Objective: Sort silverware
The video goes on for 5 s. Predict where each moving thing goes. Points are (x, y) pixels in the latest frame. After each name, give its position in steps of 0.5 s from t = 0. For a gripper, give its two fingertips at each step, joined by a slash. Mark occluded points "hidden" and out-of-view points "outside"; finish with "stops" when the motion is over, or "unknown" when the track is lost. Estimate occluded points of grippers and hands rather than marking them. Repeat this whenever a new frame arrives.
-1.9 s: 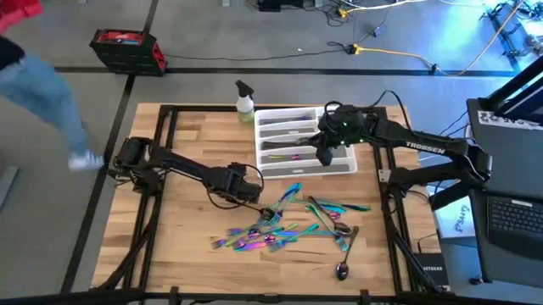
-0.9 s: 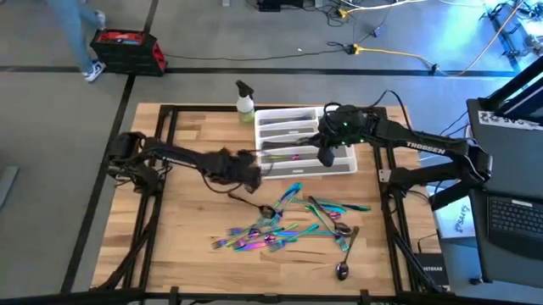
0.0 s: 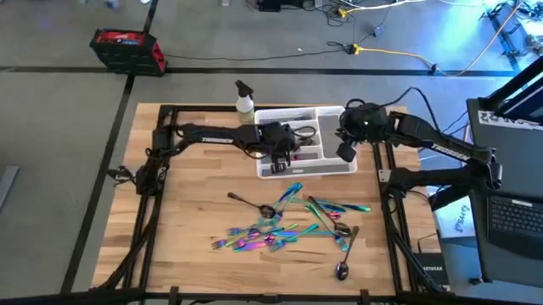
left gripper: (284, 160)/(284, 158) (285, 159)/(285, 157) (285, 160)/(285, 154) (281, 172)/(283, 165) (271, 196)/(274, 187) (262, 204)/(266, 194) (253, 212)/(259, 201) stops
right gripper: (335, 141)/(335, 130) (330, 145)/(330, 136) (330, 169)/(331, 160) (333, 202)/(335, 194) (332, 226)/(336, 217) (330, 229)/(335, 219) (327, 232)/(334, 222) (325, 232)/(333, 222) (326, 230)/(333, 221) (329, 226)/(334, 220) (330, 224)/(334, 219)

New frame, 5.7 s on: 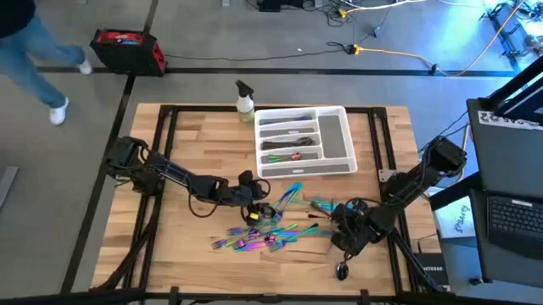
large black spoon: (333, 219) (339, 208) (347, 195) (324, 165) (300, 136) (290, 139) (288, 144) stops
large iridescent fork: (329, 229) (325, 232) (320, 236) stops
left gripper: (251, 213)/(257, 202) (251, 213)/(257, 202) (251, 213)/(257, 202) (251, 213)/(257, 202) (251, 213)/(257, 202) (252, 211)/(258, 200) (253, 208)/(259, 197) (241, 213)/(248, 200) stops
right gripper: (331, 220)/(333, 218) (338, 209)/(340, 207) (346, 196)/(349, 194) (325, 166)/(327, 164) (304, 137)/(305, 135) (293, 140)/(293, 137) (290, 146)/(290, 142) (286, 149)/(286, 144) (286, 162)/(286, 154) (289, 169)/(288, 160) (285, 173)/(283, 165)

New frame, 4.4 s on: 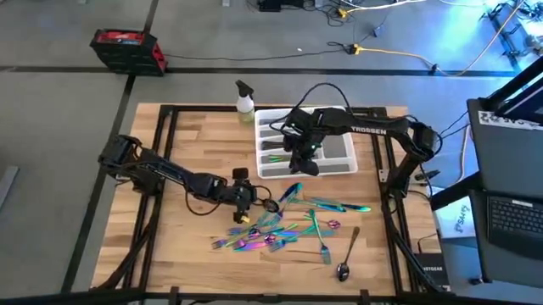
large black spoon: (255, 203) (255, 203) (255, 203) (255, 203) (255, 200) (255, 193) (257, 186) (260, 180) (260, 180) (263, 179) (271, 175)
left gripper: (245, 205)/(246, 202) (246, 205)/(247, 201) (247, 204)/(248, 201) (249, 205)/(250, 201) (250, 202)/(251, 198) (254, 194)/(254, 191) (260, 186)/(259, 183) (265, 179)/(264, 177) (266, 180)/(265, 177) (266, 175)/(265, 171) (266, 164)/(266, 156)
right gripper: (289, 168)/(288, 159) (286, 172)/(284, 164) (283, 176)/(280, 169) (283, 176)/(280, 169) (285, 174)/(282, 166) (288, 177)/(286, 167) (285, 184)/(283, 174) (278, 181)/(275, 172) (274, 179)/(272, 172) (276, 175)/(275, 173) (281, 174)/(280, 171)

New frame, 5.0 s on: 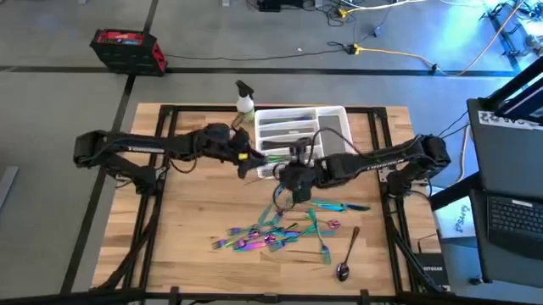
large black spoon: (271, 175) (277, 148) (282, 131) (285, 133) (288, 133) (288, 137) (288, 145) (288, 142) (288, 143) (288, 142) (289, 139)
left gripper: (266, 164)/(266, 156) (257, 152)/(254, 143) (253, 158)/(250, 149) (253, 159)/(249, 150) (253, 160)/(249, 150) (253, 160)/(249, 151) (252, 161)/(249, 152) (251, 162)/(248, 152) (251, 162)/(248, 152) (251, 163)/(248, 153) (250, 173)/(249, 164)
right gripper: (281, 174)/(280, 171) (288, 147)/(287, 144) (294, 131)/(294, 129) (296, 133)/(296, 130) (298, 134)/(298, 131) (297, 138)/(297, 135) (295, 144)/(295, 141) (294, 142)/(294, 140) (294, 144)/(294, 141) (293, 145)/(293, 141) (293, 148)/(293, 143)

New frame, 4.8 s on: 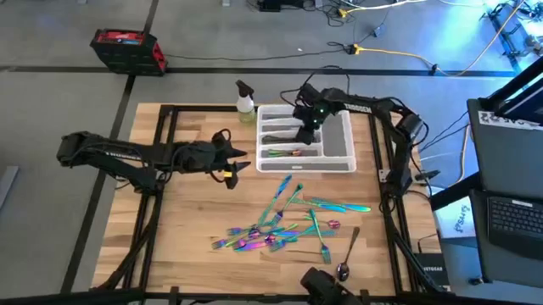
large iridescent fork: (286, 205) (286, 205) (286, 205) (286, 205) (286, 205) (287, 199) (289, 192) (293, 182) (297, 171) (293, 164) (290, 158)
left gripper: (251, 163)/(248, 153) (247, 192)/(251, 183) (243, 216)/(252, 207) (239, 229)/(247, 219) (238, 230)/(246, 220) (245, 225)/(253, 214) (252, 220)/(260, 207) (265, 208)/(270, 194) (279, 193)/(279, 180) (284, 181)/(283, 170) (288, 172)/(287, 162)
right gripper: (295, 141)/(295, 136) (290, 161)/(289, 154) (283, 195)/(280, 188) (282, 214)/(275, 209) (283, 215)/(276, 211) (285, 208)/(280, 204) (287, 199)/(284, 197) (292, 184)/(291, 182) (297, 169)/(296, 167) (293, 162)/(293, 159) (290, 156)/(290, 153)

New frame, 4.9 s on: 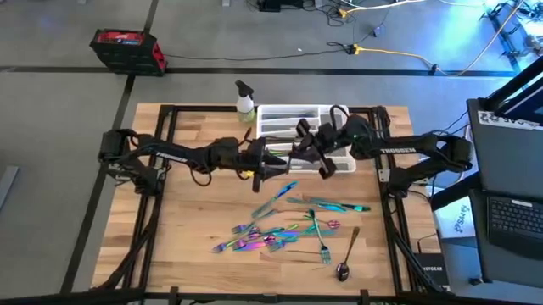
large iridescent fork: (290, 158) (289, 158) (288, 157) (287, 157) (286, 157) (286, 157) (286, 156) (286, 150) (287, 131) (300, 113) (294, 109)
left gripper: (288, 172)/(287, 162) (287, 172)/(287, 161) (287, 173)/(287, 160) (287, 172)/(286, 160) (287, 170)/(286, 160) (287, 167)/(287, 164) (287, 167)/(287, 164) (286, 161)/(286, 159) (285, 142)/(285, 140) (288, 120)/(288, 118) (284, 114)/(284, 111)
right gripper: (290, 156)/(290, 153) (289, 155)/(289, 152) (288, 153)/(288, 151) (286, 154)/(286, 151) (284, 154)/(284, 152) (284, 154)/(284, 152) (285, 157)/(284, 152) (292, 155)/(288, 145) (306, 143)/(304, 130) (319, 139)/(320, 125) (323, 136)/(326, 124)

